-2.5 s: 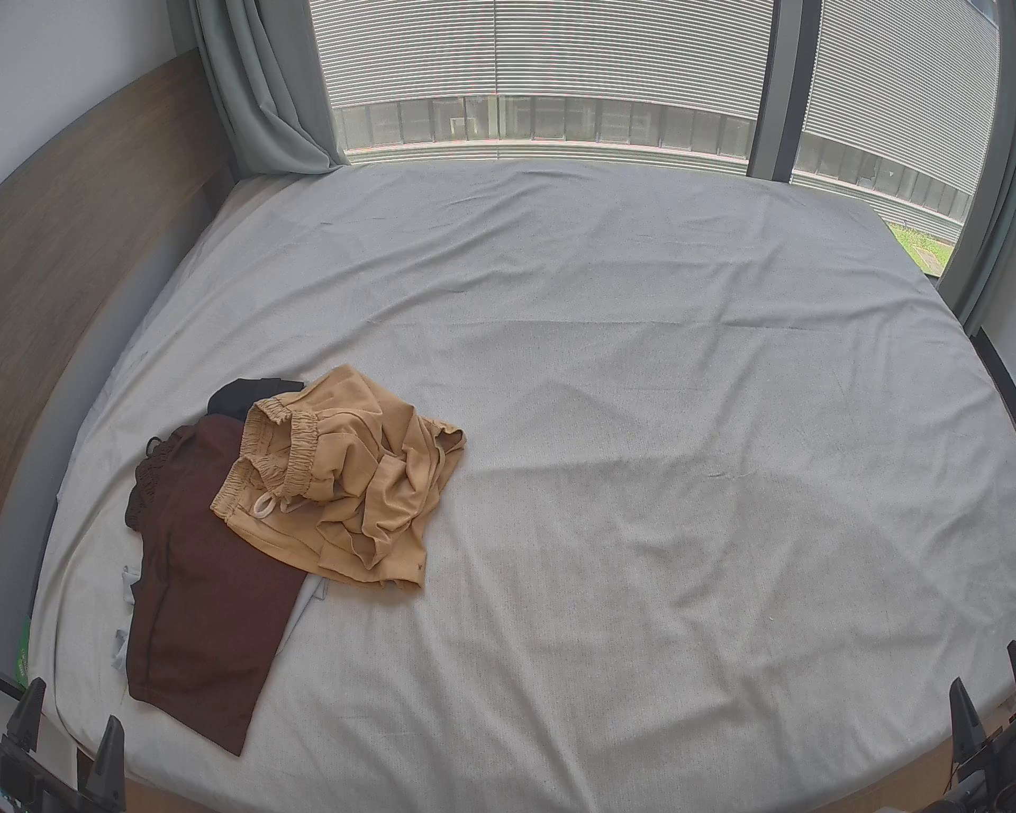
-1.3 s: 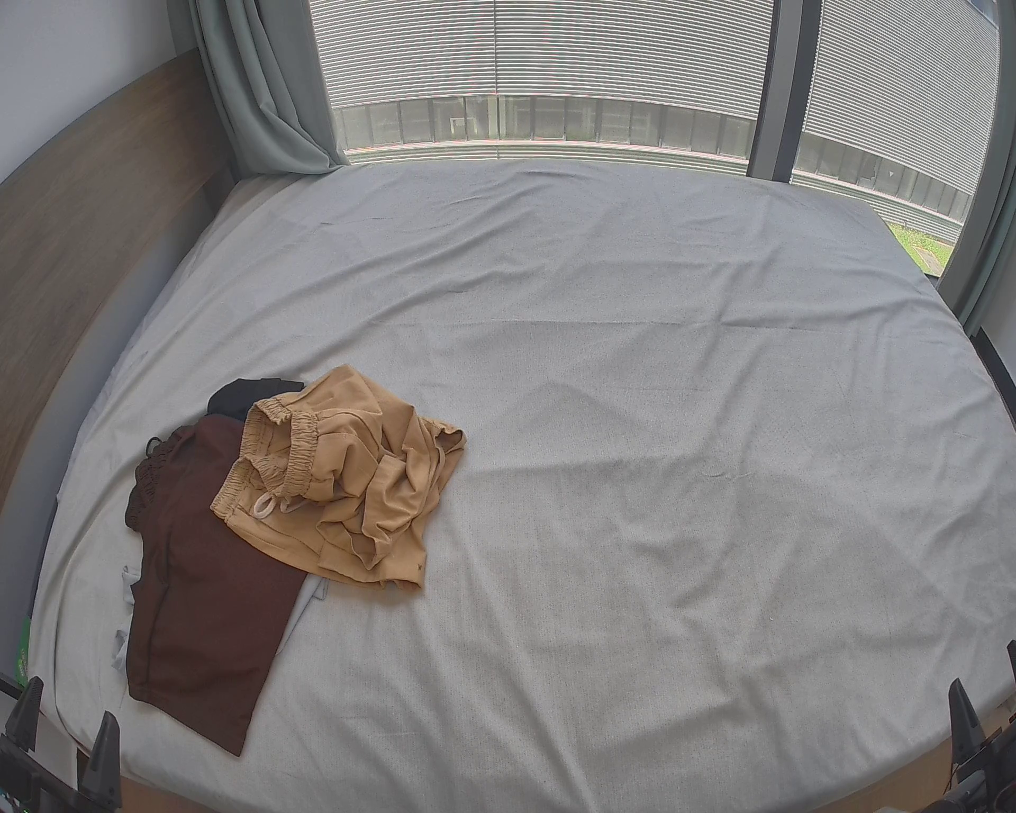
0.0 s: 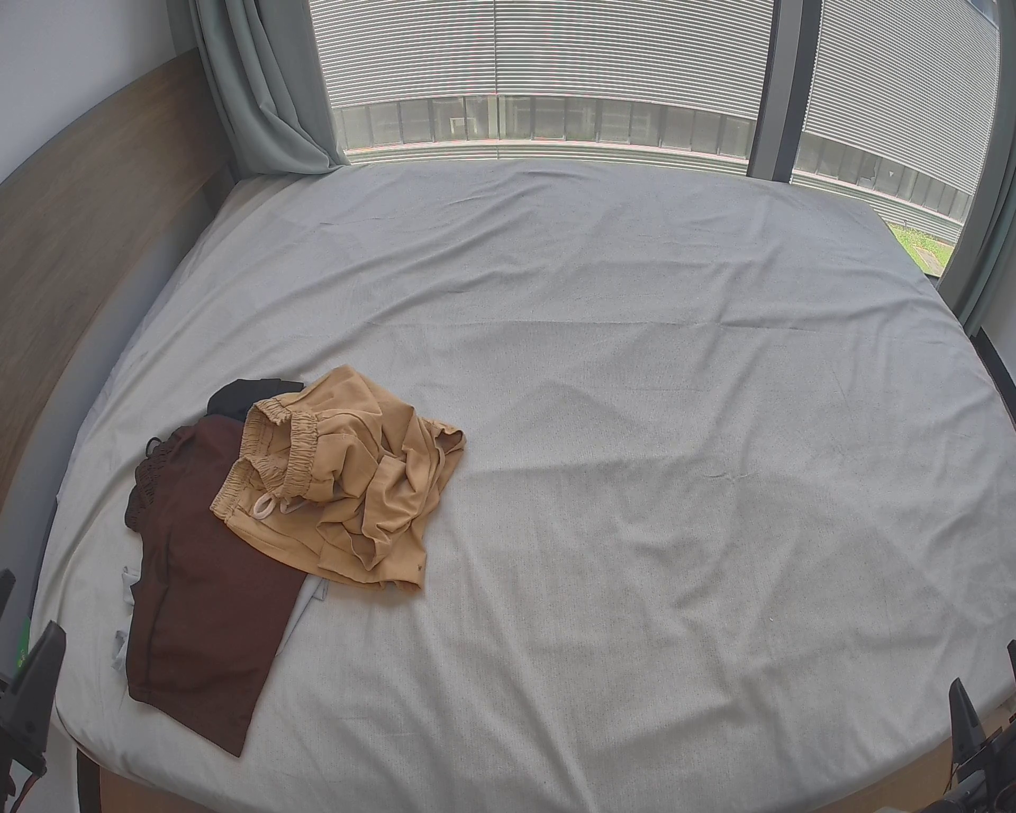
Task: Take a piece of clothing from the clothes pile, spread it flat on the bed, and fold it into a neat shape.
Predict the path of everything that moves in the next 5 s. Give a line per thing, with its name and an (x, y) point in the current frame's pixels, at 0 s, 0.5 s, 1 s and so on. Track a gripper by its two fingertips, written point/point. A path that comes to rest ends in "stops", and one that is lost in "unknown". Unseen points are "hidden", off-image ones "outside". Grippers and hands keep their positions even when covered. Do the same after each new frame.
robot's left gripper: (12, 574)/(57, 625) (41, 550)/(72, 595) (104, 494)/(137, 523) (136, 471)/(172, 483) (170, 443)/(212, 444) (206, 427)/(251, 420) (224, 425)/(269, 415) (249, 429)/(295, 422) (274, 438)/(319, 427) (303, 436)/(347, 423) (312, 439)/(356, 426)

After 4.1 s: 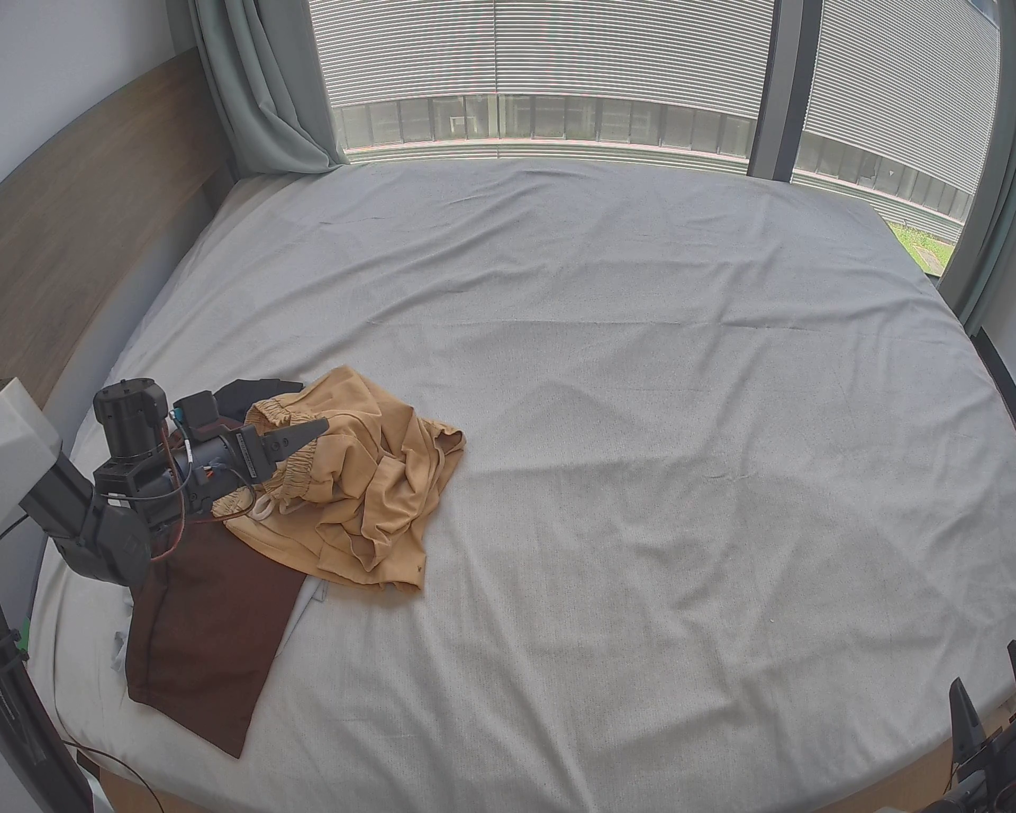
tan drawstring shorts: (343, 480) (343, 480) (344, 480) (345, 479) (345, 478) (346, 478) (346, 478) (350, 480) (358, 480) (369, 477) (384, 476)
robot's left gripper: (281, 437)/(326, 427) (307, 437)/(351, 423) (312, 437)/(356, 424) (333, 436)/(335, 435) (324, 433)/(327, 432) (317, 442)/(319, 441) (311, 442)/(313, 441) (315, 455)/(317, 455) (334, 419)/(337, 417) (355, 397)/(358, 394) (389, 376)/(392, 372)

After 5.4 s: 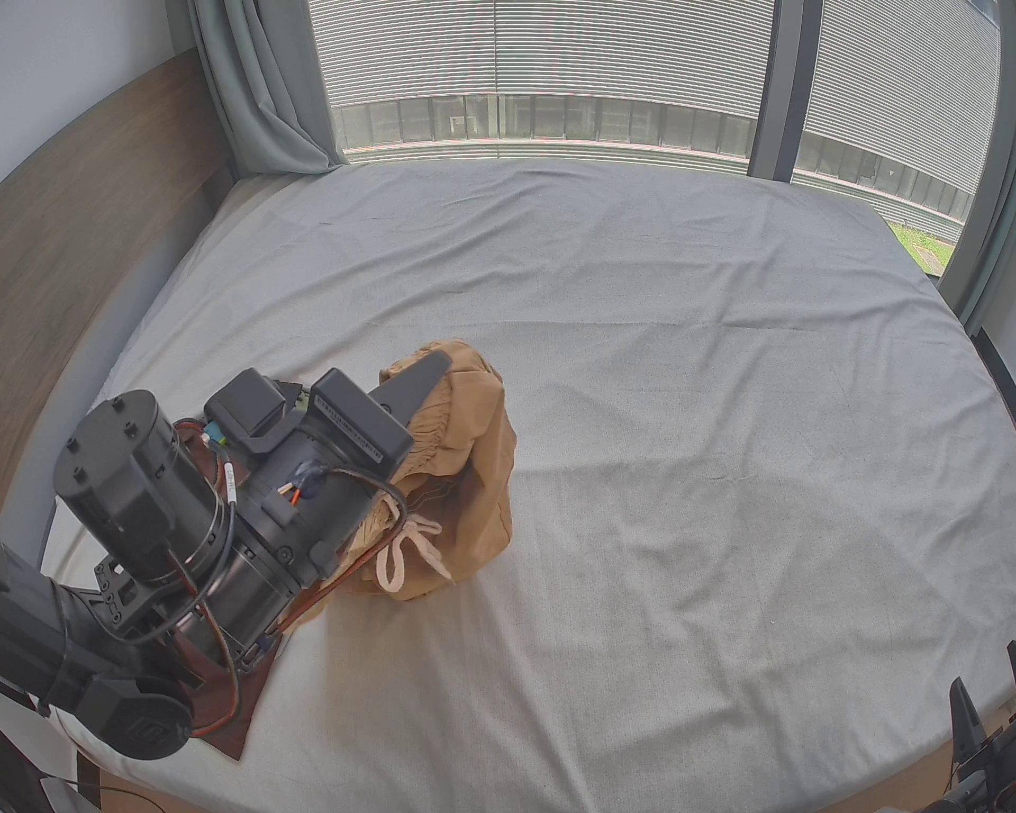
tan drawstring shorts: (406, 481) (491, 494) (568, 499) (636, 483) (704, 468) (736, 469) (624, 533) (608, 535) (595, 535) (577, 536) (564, 536)
robot's left gripper: (440, 367)/(442, 363) (534, 332)/(537, 326) (630, 339)/(634, 333) (752, 351)/(756, 344) (852, 233)/(855, 224) (750, 234)/(753, 225) (613, 396)/(616, 391) (547, 445)/(549, 441) (480, 470)/(483, 467) (397, 464)/(400, 462) (370, 463)/(373, 462)

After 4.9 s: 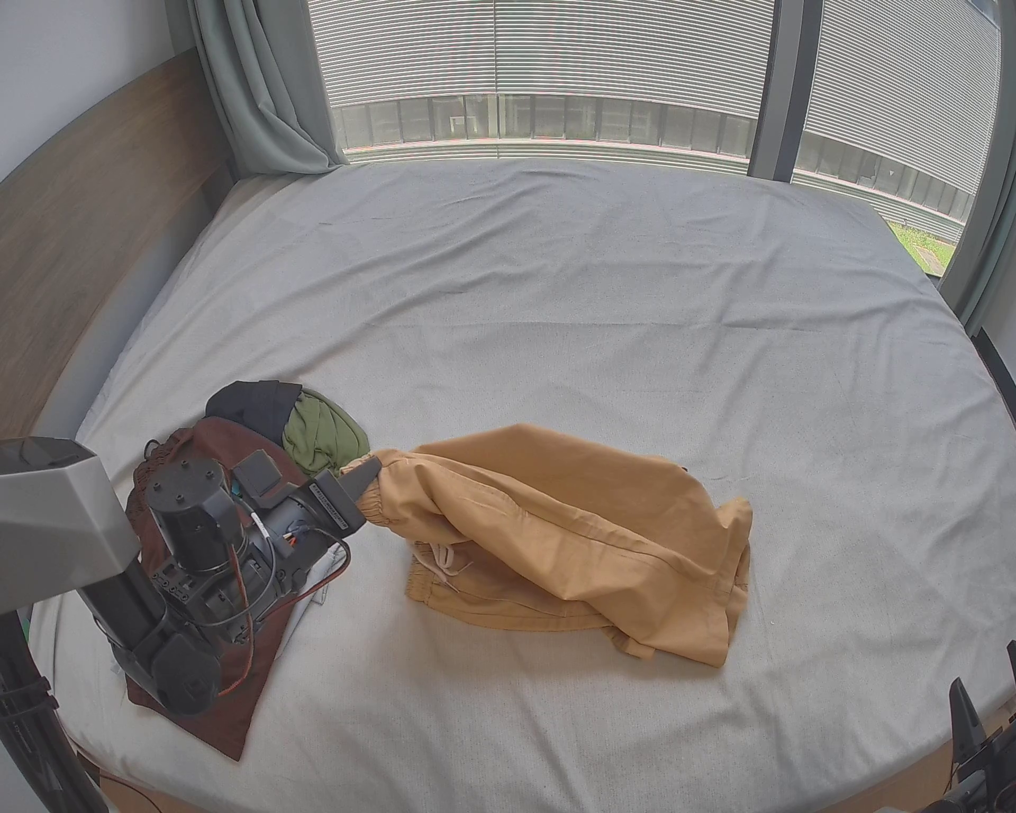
robot's left gripper: (374, 467)/(377, 465) (367, 458)/(370, 456) (359, 454)/(362, 452) (360, 447)/(362, 445) (358, 440)/(361, 438) (367, 453)/(370, 451) (369, 464)/(372, 463) (364, 455)/(367, 454) (357, 463)/(360, 461) (357, 468)/(360, 467) (358, 471)/(361, 470)
robot's right gripper: (957, 679)/(1011, 643) (957, 680)/(1010, 643) (956, 681)/(1010, 643) (999, 642)/outside (958, 618)/(992, 575) (889, 645)/(919, 574) (842, 591)/(867, 537) (774, 582)/(807, 559) (732, 588)/(770, 570) (705, 601)/(746, 587) (687, 605)/(729, 592)

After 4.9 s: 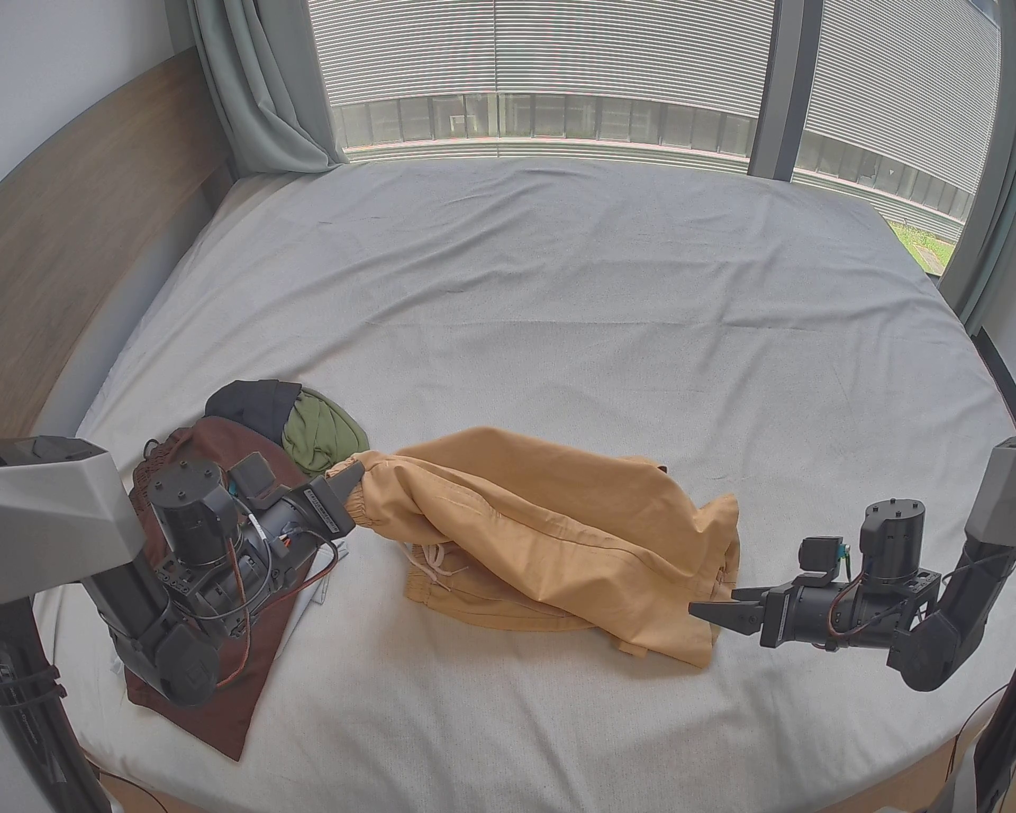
robot's right gripper: (691, 603)/(733, 590) (677, 597)/(717, 589) (673, 602)/(715, 597) (665, 596)/(706, 592) (690, 581)/(692, 581) (704, 570)/(706, 569) (717, 569)/(718, 568) (695, 573)/(710, 565) (668, 585)/(693, 572) (660, 589)/(691, 580) (647, 597)/(677, 589)

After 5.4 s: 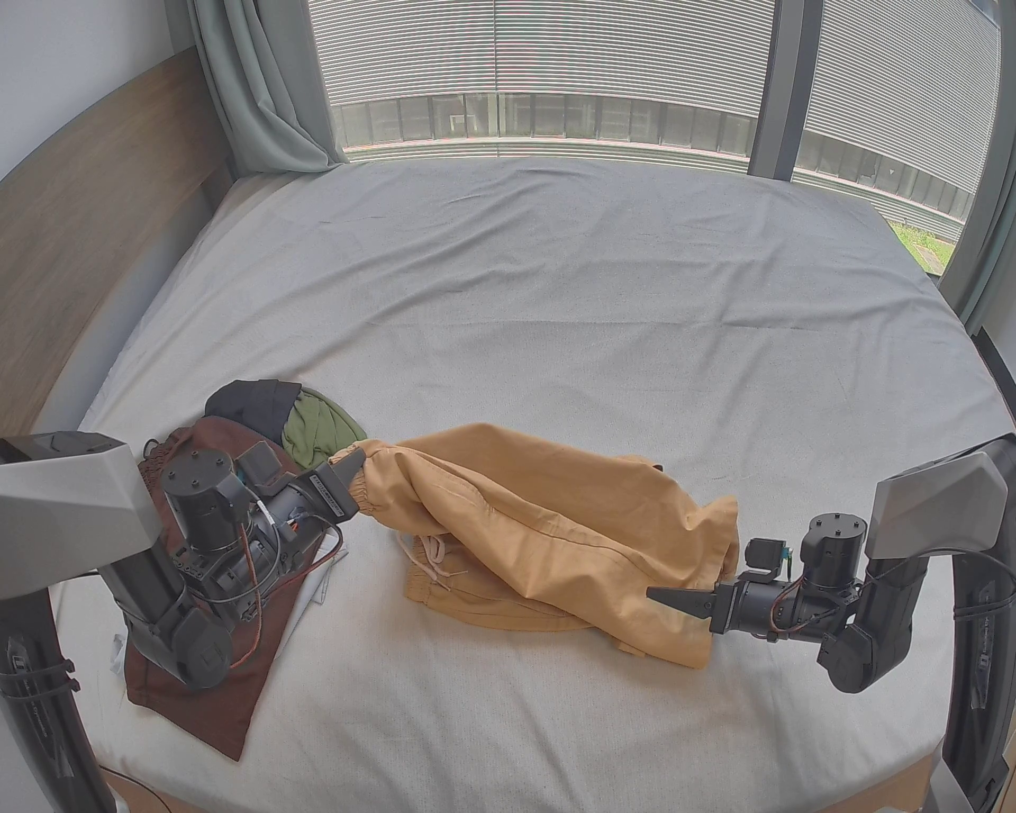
tan drawstring shorts: (551, 535) (546, 525) (540, 517) (531, 514) (518, 516) (512, 519) (513, 519) (516, 512) (518, 505) (519, 499) (518, 496)
robot's left gripper: (359, 457)/(362, 456) (359, 449)/(362, 447) (348, 413)/(351, 411) (341, 423)/(343, 422) (312, 428)/(314, 428) (310, 423)/(313, 423) (309, 435)/(311, 435) (301, 431)/(303, 432) (300, 425)/(303, 425) (298, 420)/(301, 420) (289, 417)/(291, 417)
robot's right gripper: (649, 588)/(674, 582) (666, 570)/(668, 570) (684, 499)/(685, 498) (696, 470)/(697, 470) (697, 464)/(698, 463) (691, 467)/(692, 466) (702, 447)/(703, 446) (718, 421)/(719, 420) (734, 405)/(734, 405) (740, 397)/(741, 397) (747, 395)/(748, 395)

